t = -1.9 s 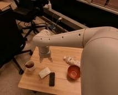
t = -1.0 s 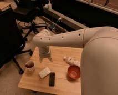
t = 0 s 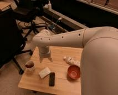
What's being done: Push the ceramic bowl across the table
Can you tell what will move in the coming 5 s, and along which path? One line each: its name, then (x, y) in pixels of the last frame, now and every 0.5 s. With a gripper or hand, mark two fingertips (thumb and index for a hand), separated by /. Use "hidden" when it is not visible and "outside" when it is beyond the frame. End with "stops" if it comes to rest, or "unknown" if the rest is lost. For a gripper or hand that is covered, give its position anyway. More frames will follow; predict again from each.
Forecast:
human hand: outside outside outside outside outside outside (9, 21)/(12, 23) (9, 22)/(12, 23) (6, 22)/(8, 22) (11, 14)/(15, 14) outside
robot's right gripper: (41, 62)/(53, 61) (41, 62)/(53, 61) (48, 60)/(59, 58) (60, 62)/(71, 60) (69, 70)/(79, 66) (71, 71)/(81, 68) (73, 70)/(82, 63) (81, 73)/(89, 64) (82, 76)/(90, 68) (83, 79)/(89, 70) (81, 79)/(86, 70)

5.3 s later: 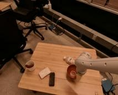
red ceramic bowl: (74, 72) (67, 70) (64, 69) (63, 68) (64, 67) (65, 68) (65, 68) (65, 68) (64, 67) (60, 66) (55, 65)
robot's right gripper: (78, 79)/(82, 70) (72, 77)/(75, 68) (65, 75)/(68, 65) (61, 75)/(64, 65) (63, 72)/(67, 62) (69, 75)/(74, 66) (75, 76)/(80, 67) (73, 75)/(78, 67) (69, 77)/(73, 68) (65, 75)/(68, 66) (58, 72)/(63, 63)

